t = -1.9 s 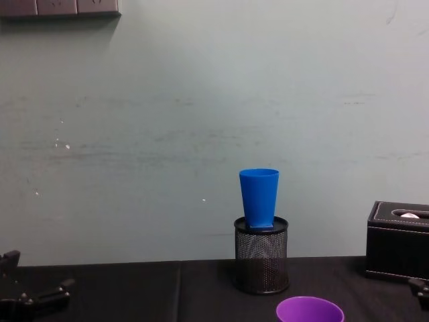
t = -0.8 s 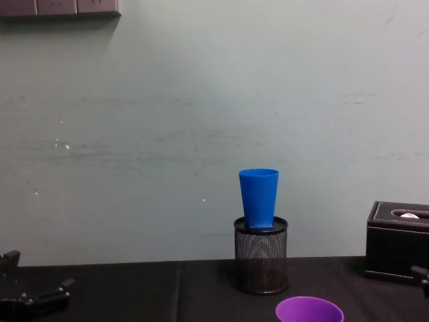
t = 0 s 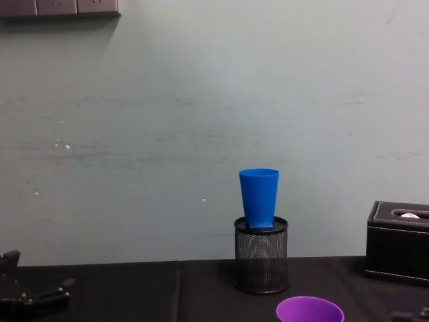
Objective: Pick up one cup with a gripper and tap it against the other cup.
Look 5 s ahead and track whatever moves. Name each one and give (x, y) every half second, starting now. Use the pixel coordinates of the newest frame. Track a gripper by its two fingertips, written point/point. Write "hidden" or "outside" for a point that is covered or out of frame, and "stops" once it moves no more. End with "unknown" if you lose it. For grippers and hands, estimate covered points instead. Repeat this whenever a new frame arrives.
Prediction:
purple plastic cup: (310, 318) (310, 318) (310, 318) (309, 317) (309, 317) (304, 293) (295, 253) (286, 213) (282, 209) (281, 212) (280, 215)
robot's right gripper: outside outside outside/(316, 309) outside/(304, 305) outside/(302, 306) outside/(303, 297) (278, 245)/(295, 225) (266, 199)/(285, 186) (260, 195)/(279, 181) (258, 203)/(276, 188) (258, 202)/(277, 187)

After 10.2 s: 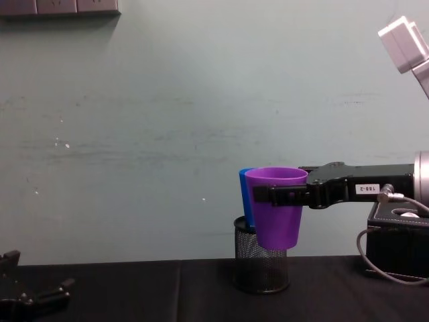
purple plastic cup: (276, 207) (277, 195) (276, 186) (274, 179) (272, 171) (269, 166) stops
robot's right gripper: (255, 194)/(274, 179) (257, 184)/(276, 171) (253, 168)/(273, 157) (250, 161)/(271, 152) (250, 157)/(273, 148) (250, 153)/(274, 145) stops

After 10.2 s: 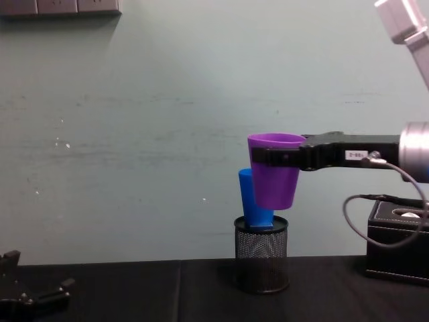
purple plastic cup: (276, 170) (292, 208) (302, 272) (303, 301) (302, 310) (301, 313) stops
robot's right gripper: (255, 155)/(277, 145) (270, 199)/(289, 181) (280, 263)/(297, 239) (282, 302)/(298, 276) outside/(296, 294) outside/(295, 299) outside/(298, 294) (275, 313)/(298, 276) (297, 226)/(336, 204) (338, 241)/(386, 224) (334, 254)/(382, 237)

